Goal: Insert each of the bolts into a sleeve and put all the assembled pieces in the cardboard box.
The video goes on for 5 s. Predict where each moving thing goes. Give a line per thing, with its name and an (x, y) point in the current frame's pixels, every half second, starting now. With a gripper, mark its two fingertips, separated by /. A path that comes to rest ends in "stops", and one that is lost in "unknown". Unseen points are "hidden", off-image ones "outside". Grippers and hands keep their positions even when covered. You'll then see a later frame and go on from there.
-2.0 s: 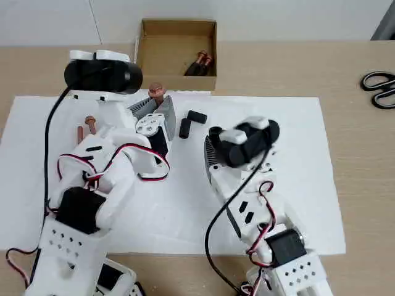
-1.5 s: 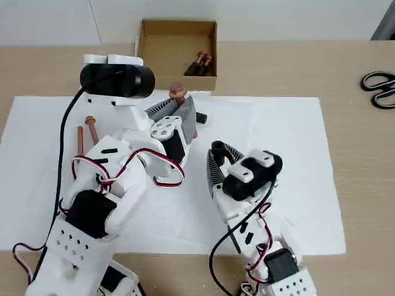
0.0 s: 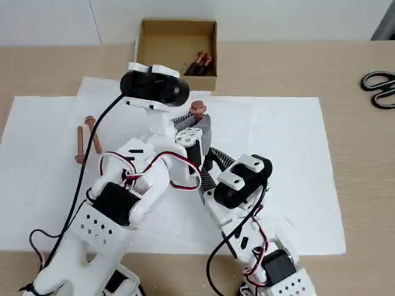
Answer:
copper bolt: (202, 128) (201, 143) (204, 151) (207, 160) (211, 128) (213, 92) hidden hidden hidden hidden (186, 64)
black sleeve: (208, 160) (206, 162) (207, 162) (208, 163) (210, 129) (213, 94) hidden hidden hidden hidden (186, 61)
left gripper: (193, 114)/(209, 115) (193, 131)/(207, 133) (195, 139)/(210, 143) (155, 132)/(189, 131) (101, 136)/(147, 130) (77, 149)/(121, 148) (82, 156)/(126, 163) (82, 157)/(127, 164) stops
right gripper: (199, 156)/(213, 148) (198, 158)/(212, 150) (199, 157)/(213, 149) (198, 159)/(214, 152) (200, 126)/(217, 120) (196, 66)/(213, 61) (184, 31)/(200, 28) (177, 43)/(193, 39) (175, 53)/(191, 50) (176, 58)/(192, 56) (177, 64)/(193, 63)

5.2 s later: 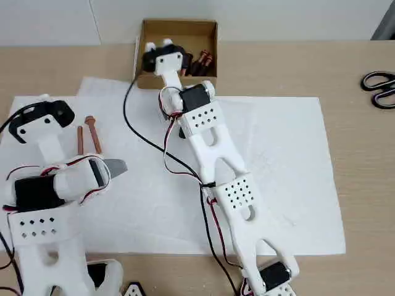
left gripper: (83, 157)/(127, 166) (81, 155)/(125, 161) (79, 153)/(124, 157) (79, 153)/(124, 157) (79, 153)/(124, 157) (79, 153)/(124, 157) (81, 154)/(125, 160) (85, 156)/(126, 166) stops
right gripper: (177, 66)/(193, 66) (177, 69)/(194, 69) (178, 72)/(195, 71) (179, 71)/(197, 70) (182, 73)/(202, 72) (197, 100)/(218, 98) (203, 132)/(224, 129) (202, 143)/(223, 139) (205, 146)/(226, 142) (210, 151)/(231, 146) (212, 153)/(233, 148)

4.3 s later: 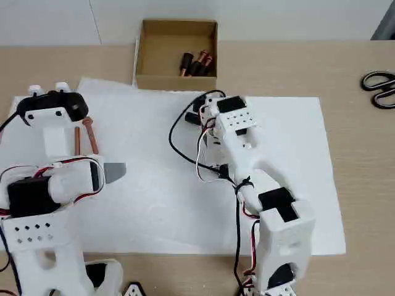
copper bolt: (91, 134) (91, 134) (91, 134) (91, 134) (91, 134) (93, 134) (103, 135) (120, 139) (121, 155) (126, 168) (126, 168)
left gripper: (85, 157)/(126, 167) (85, 157)/(126, 167) (85, 157)/(126, 167) (77, 140)/(118, 149) (76, 128)/(115, 133) (84, 131)/(116, 133) (96, 137)/(113, 139) (114, 142)/(126, 144) (115, 158)/(128, 161) (119, 163)/(137, 165) (120, 163)/(138, 165)
right gripper: (209, 150)/(231, 145) (211, 152)/(232, 147) (214, 154)/(234, 150) (217, 149)/(234, 146) (220, 144)/(235, 142) stops

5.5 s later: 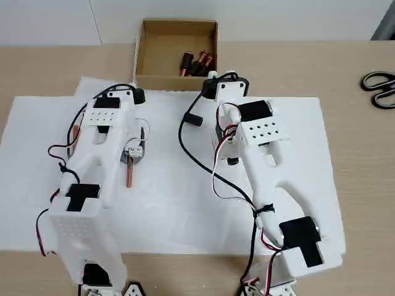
copper bolt: (130, 168) (132, 150) (134, 132) (137, 125) (145, 117) (172, 115) (196, 129) (199, 131) (203, 133) (205, 144) (207, 157)
black sleeve: hidden hidden hidden hidden (240, 136) (229, 150) (220, 160) (217, 162) (215, 165) (213, 167) (212, 168)
left gripper: (123, 162)/(135, 163) (125, 141)/(138, 142) (127, 120)/(140, 121) (130, 114)/(145, 114) (137, 107)/(154, 106) (163, 105)/(179, 103) (188, 118)/(204, 118) (192, 119)/(208, 120) (196, 121)/(212, 122) (197, 133)/(213, 134) (197, 147)/(214, 149)
right gripper: (220, 145)/(235, 142) (230, 142)/(245, 139) (239, 138)/(256, 136) (236, 133)/(253, 129) (229, 133)/(247, 129) (219, 150)/(236, 145) (209, 160)/(227, 154) (207, 162)/(223, 156) (204, 165)/(220, 158) stops

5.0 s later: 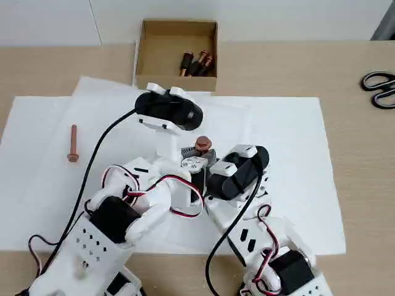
copper bolt: (207, 157) (211, 167) (245, 156) (234, 83) (220, 37) hidden hidden hidden (210, 61) hidden hidden
black sleeve: (212, 168) (213, 168) (244, 157) (233, 84) (220, 39) hidden hidden hidden (209, 68) hidden hidden
left gripper: (197, 147)/(214, 149) (172, 149)/(216, 155) (125, 144)/(170, 140) (124, 143)/(169, 139) (124, 142)/(170, 138) (124, 138)/(170, 134) (125, 135)/(171, 130) (99, 136)/(145, 125) (67, 138)/(112, 120) (39, 152)/(84, 133) (25, 166)/(68, 148)
right gripper: (202, 167)/(218, 160) (202, 167)/(219, 160) (234, 152)/(252, 149) (223, 79)/(241, 77) (210, 34)/(227, 32) (196, 53)/(212, 51) (191, 64)/(208, 60) (197, 71)/(216, 66) (205, 77)/(226, 72) (204, 94)/(225, 88) (194, 111)/(215, 102)

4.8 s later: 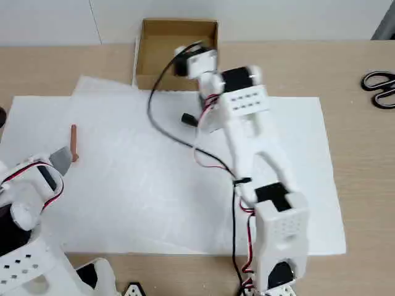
left gripper: (25, 165)/(68, 147) (26, 166)/(69, 149) (26, 166)/(69, 149) (26, 166)/(69, 149) (28, 167)/(72, 152) (31, 168)/(75, 156) (31, 168)/(75, 156) (33, 166)/(77, 156) (43, 155)/(83, 156) (57, 149)/(88, 147) (68, 150)/(96, 148)
right gripper: (199, 108)/(221, 102) (185, 115)/(206, 103) (182, 126)/(201, 112) (185, 126)/(200, 114) (197, 125)/(211, 117) (206, 125)/(221, 123) (204, 133)/(219, 129) (203, 133)/(218, 129) (206, 130)/(221, 127) (206, 125)/(221, 121) (206, 124)/(221, 121)

